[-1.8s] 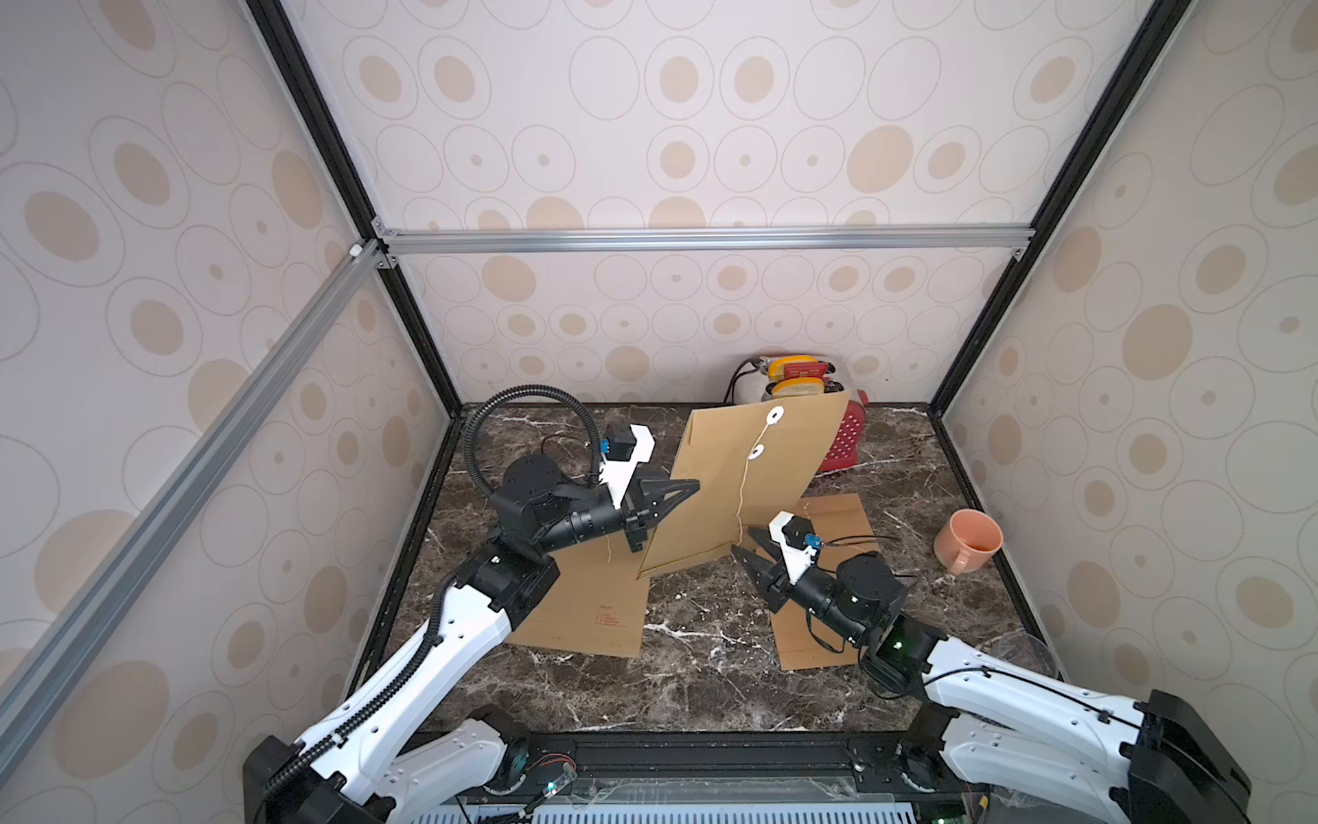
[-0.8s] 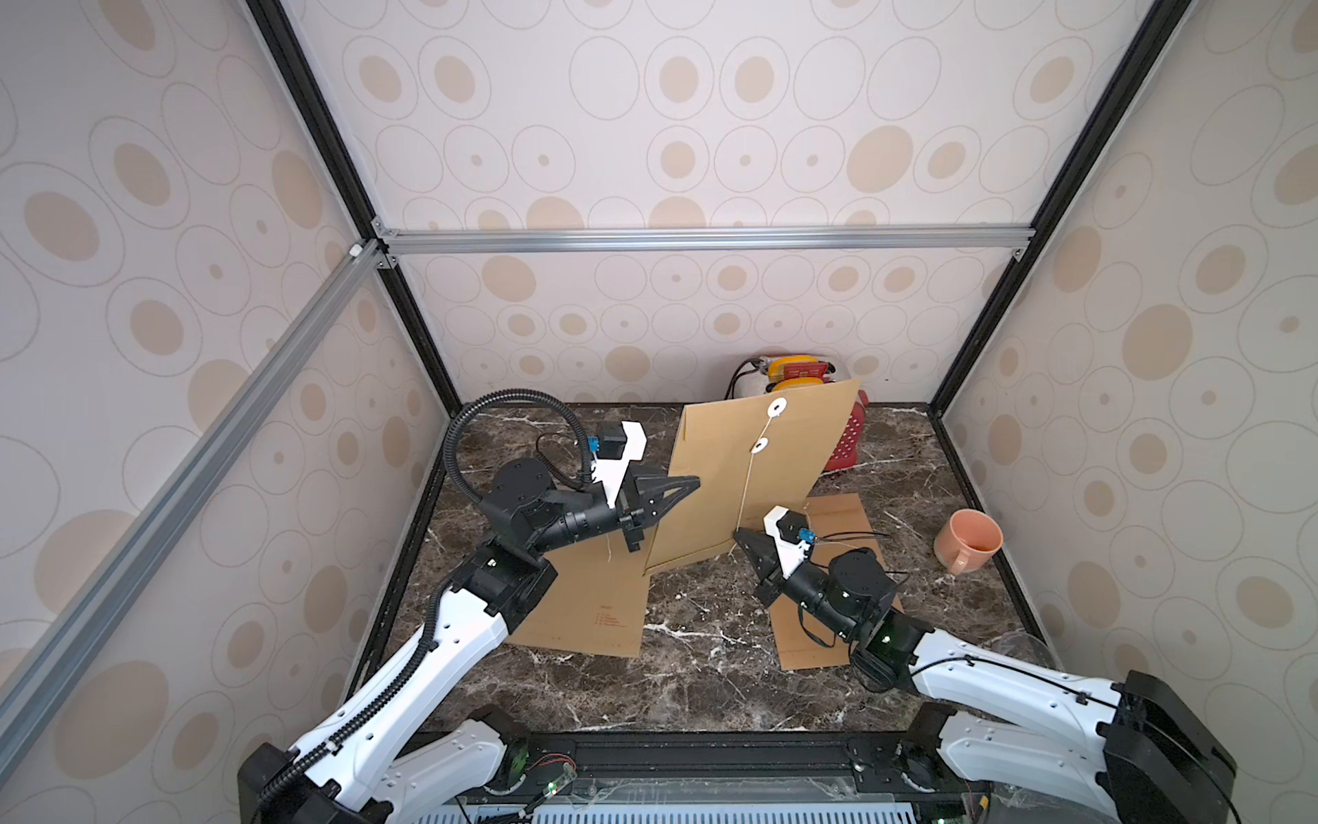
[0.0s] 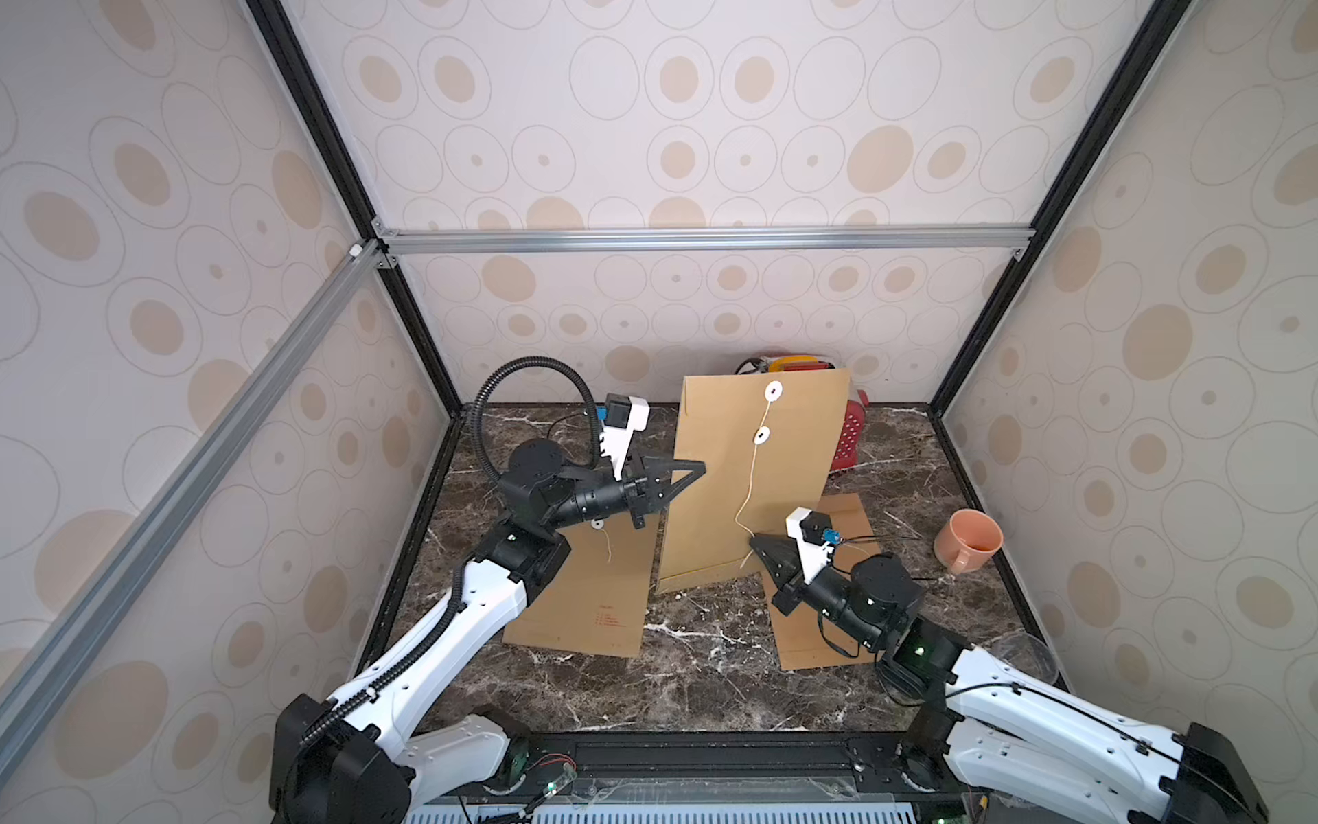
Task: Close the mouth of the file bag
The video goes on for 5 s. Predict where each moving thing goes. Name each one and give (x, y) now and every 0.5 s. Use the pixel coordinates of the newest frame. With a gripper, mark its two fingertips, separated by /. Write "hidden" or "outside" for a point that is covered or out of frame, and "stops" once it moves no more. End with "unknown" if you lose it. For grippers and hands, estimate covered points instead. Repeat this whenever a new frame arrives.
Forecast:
robot's right gripper: (752, 539)/(753, 538) (715, 543)/(716, 542) (686, 557)/(687, 556) (719, 544)/(720, 543) (740, 534)/(741, 533) (804, 487)/(805, 486) (846, 454)/(847, 454) (858, 443)/(859, 443) (859, 424)/(861, 424) (863, 386)/(865, 386) (825, 371)/(826, 370)

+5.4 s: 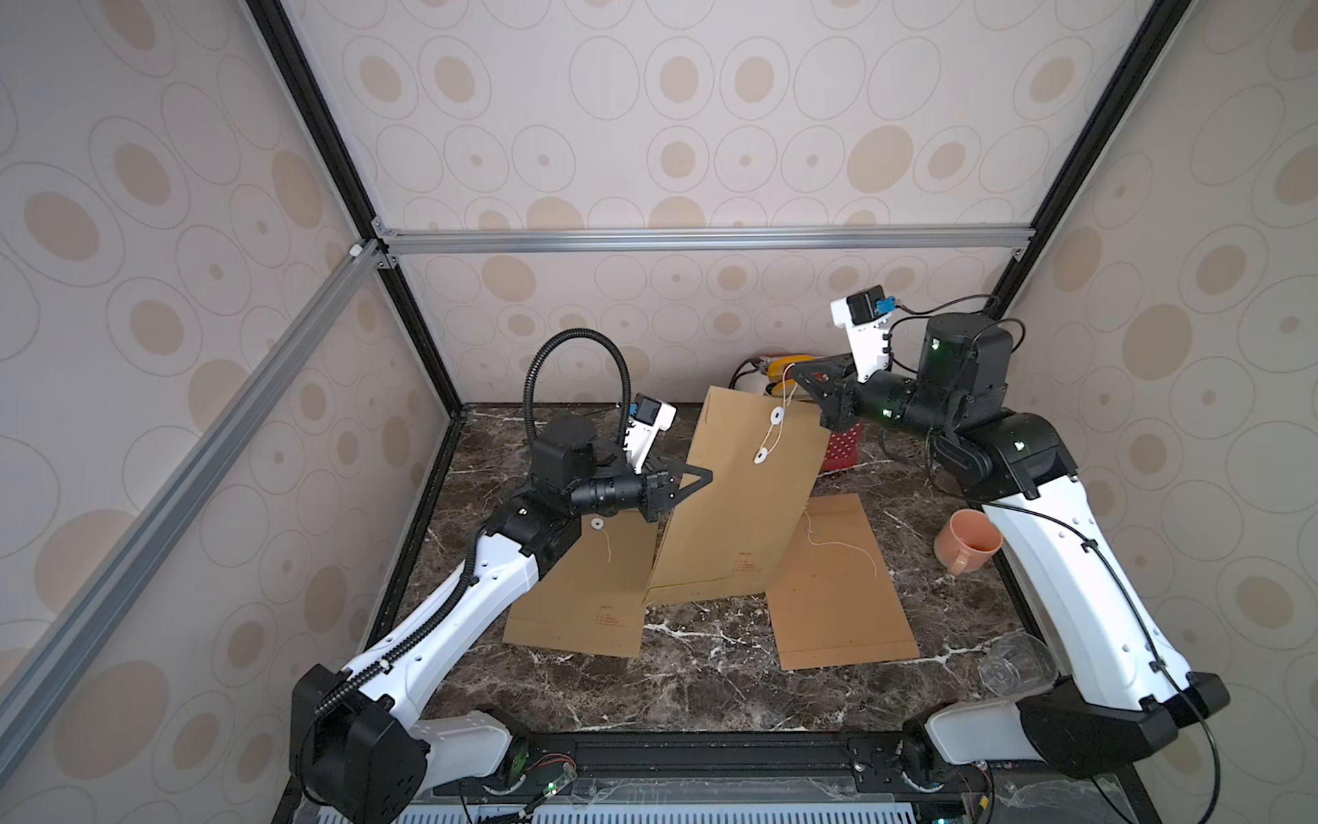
brown paper file bag with string closure: (737, 496) (737, 498) (737, 496) (737, 496) (739, 495) (745, 488) (752, 479) stops
robot's right gripper: (792, 370)/(793, 370) (769, 373)/(770, 373) (729, 397)/(730, 396) (687, 428)/(688, 427) (710, 454)/(711, 453) (741, 496)/(742, 495) (764, 517)/(765, 517) (782, 520)/(783, 520) (806, 501)/(807, 500) (839, 460)/(840, 460) (855, 448)/(856, 448)

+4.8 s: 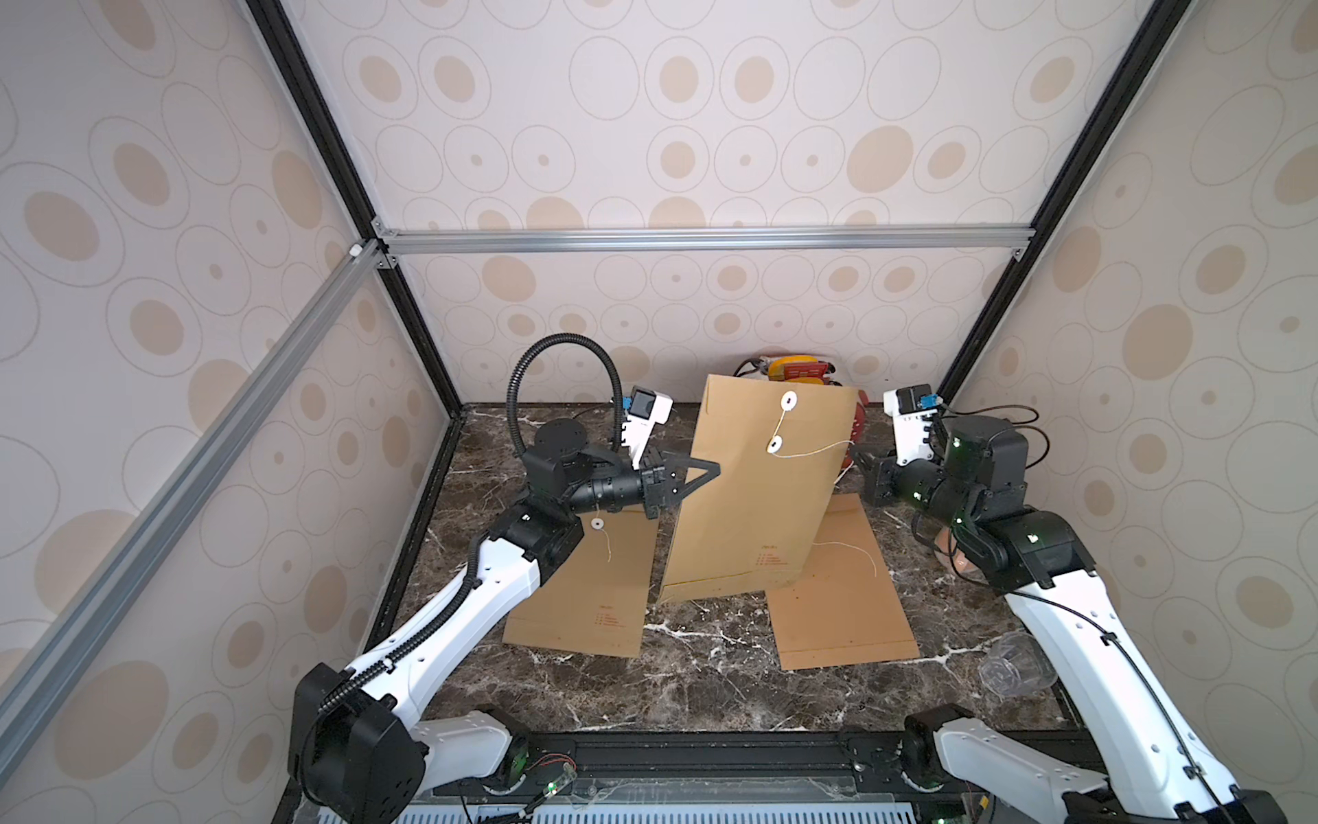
robot's right gripper: (852, 449)/(853, 449) (858, 443)/(860, 443) (862, 425)/(864, 425) (811, 401)/(813, 400) (798, 387)/(799, 386) (756, 412)/(757, 411) (722, 431)/(723, 430) (708, 446)/(708, 445) (732, 471)/(733, 470) (765, 501)/(766, 501) (771, 514)/(772, 514)

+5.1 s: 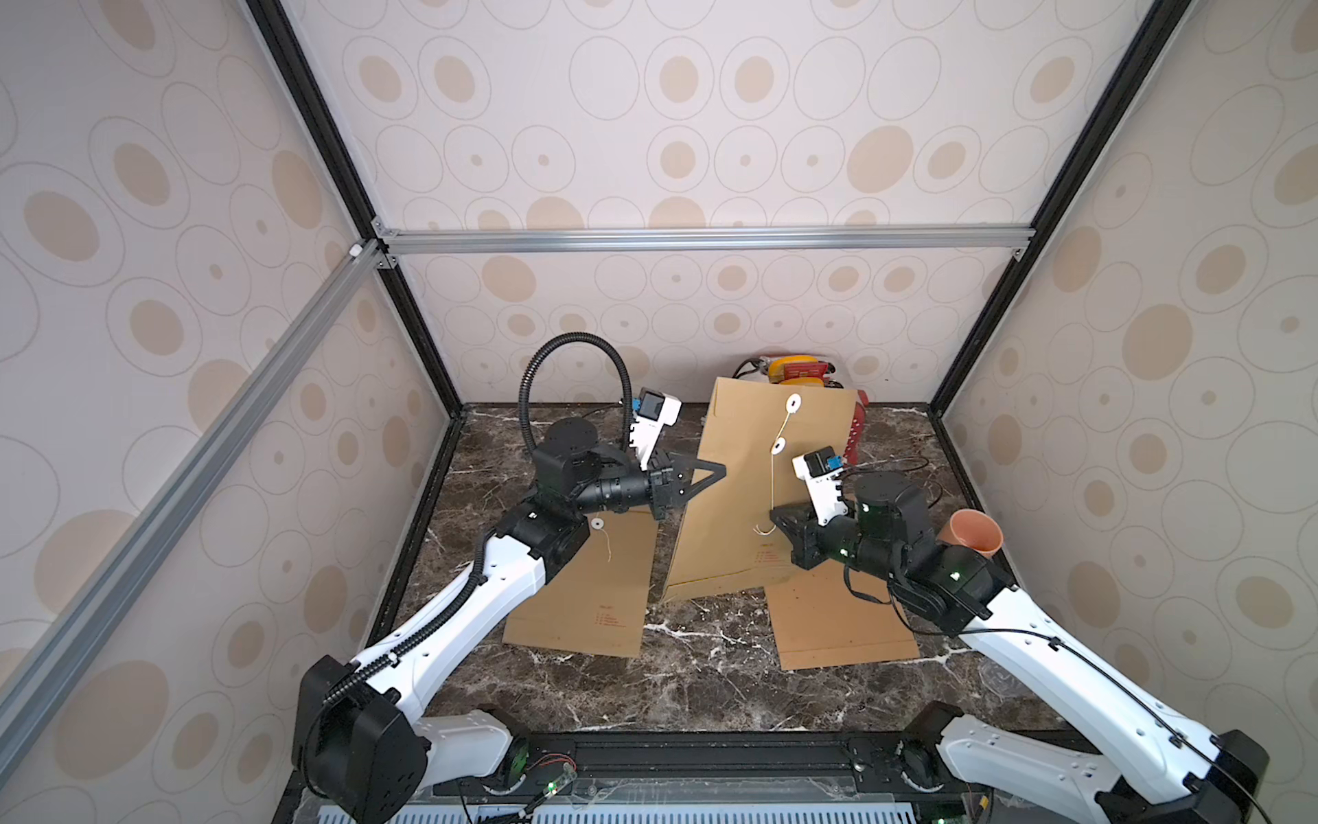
robot's right gripper: (773, 513)/(774, 513) (793, 499)/(794, 498) (828, 464)/(829, 463) (828, 461)/(829, 460) (828, 416)/(829, 415) (818, 402)/(819, 402) (778, 425)/(779, 424) (728, 443)/(729, 442) (755, 466)/(756, 465) (767, 496)/(768, 496) (767, 501)/(768, 500)

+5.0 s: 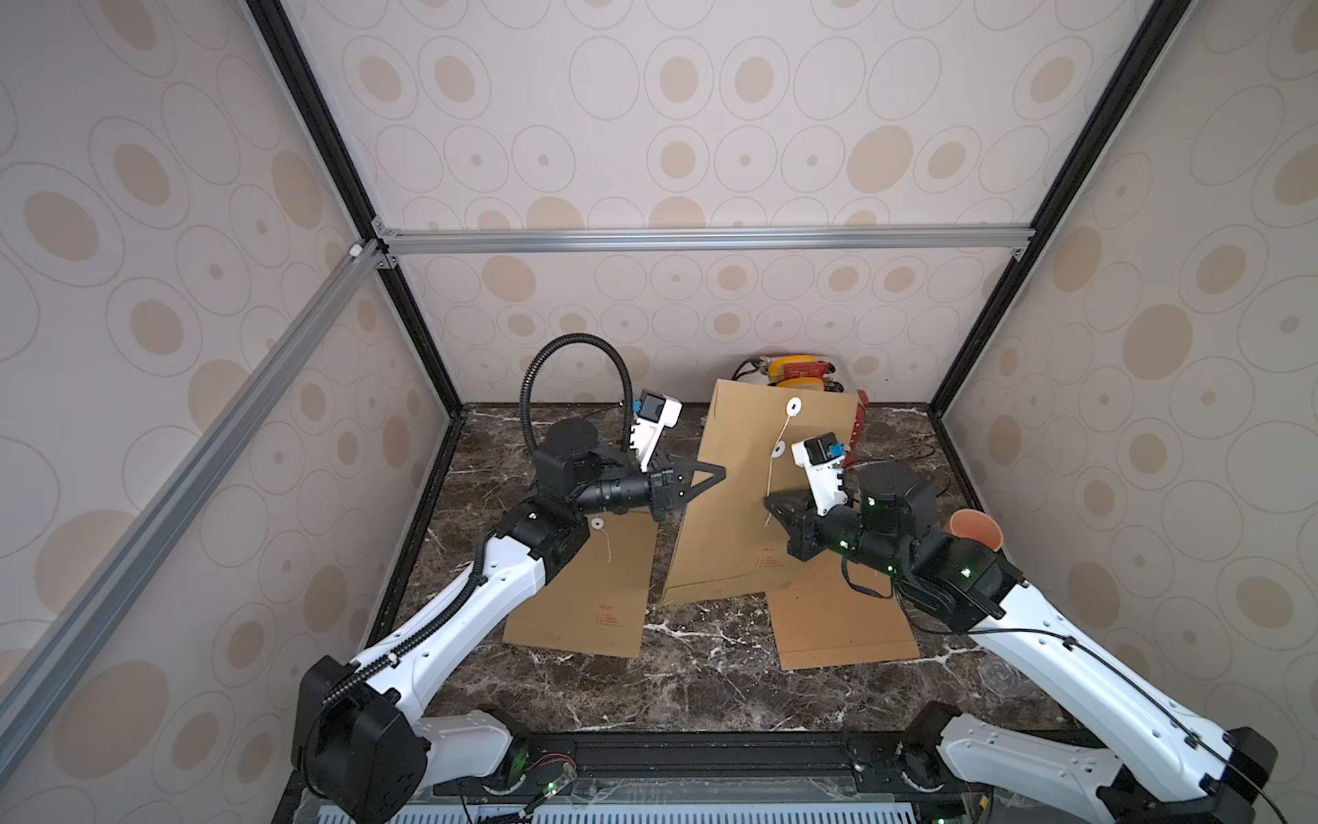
robot's right gripper: (767, 501)/(768, 500) (811, 476)/(812, 476) (812, 452)/(813, 451) (800, 436)/(802, 436) (799, 427)/(800, 427) (776, 432)/(777, 431) (754, 444)/(755, 443) (760, 470)/(761, 469) (773, 475)/(774, 474) (789, 465)/(790, 464) (797, 467)/(807, 464)

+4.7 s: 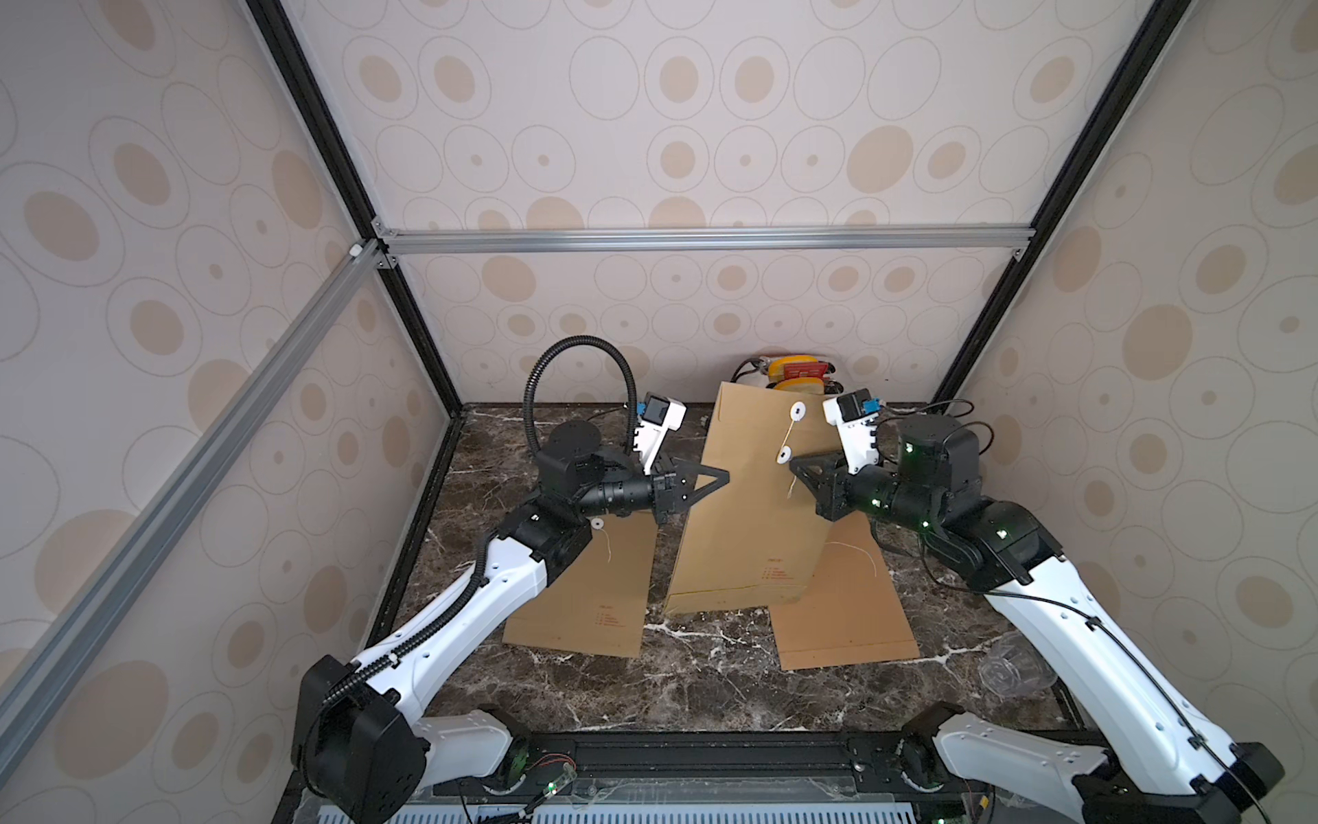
brown paper file bag with string closure: (760, 496) (760, 491) (763, 497) (764, 507) (761, 510) (756, 555) (749, 595) (736, 592) (714, 585) (699, 581) (689, 578)
robot's left gripper: (725, 474)/(726, 476) (725, 474)/(726, 475) (724, 472)/(725, 473) (715, 485)/(716, 486) (703, 493)/(715, 504) (657, 536)/(688, 542) (629, 558)/(669, 553) (609, 576)/(650, 562) (583, 577)/(625, 559) (548, 579)/(589, 554) (557, 570)/(595, 547)
robot's right gripper: (793, 463)/(795, 462) (805, 468)/(816, 465) (842, 491)/(866, 484) (835, 476)/(840, 469) (834, 485)/(834, 485) (822, 540)/(822, 540) (813, 560)/(814, 560) (793, 545)/(793, 545) (767, 543)/(768, 543) (739, 540)/(740, 540) (732, 534)/(742, 535)

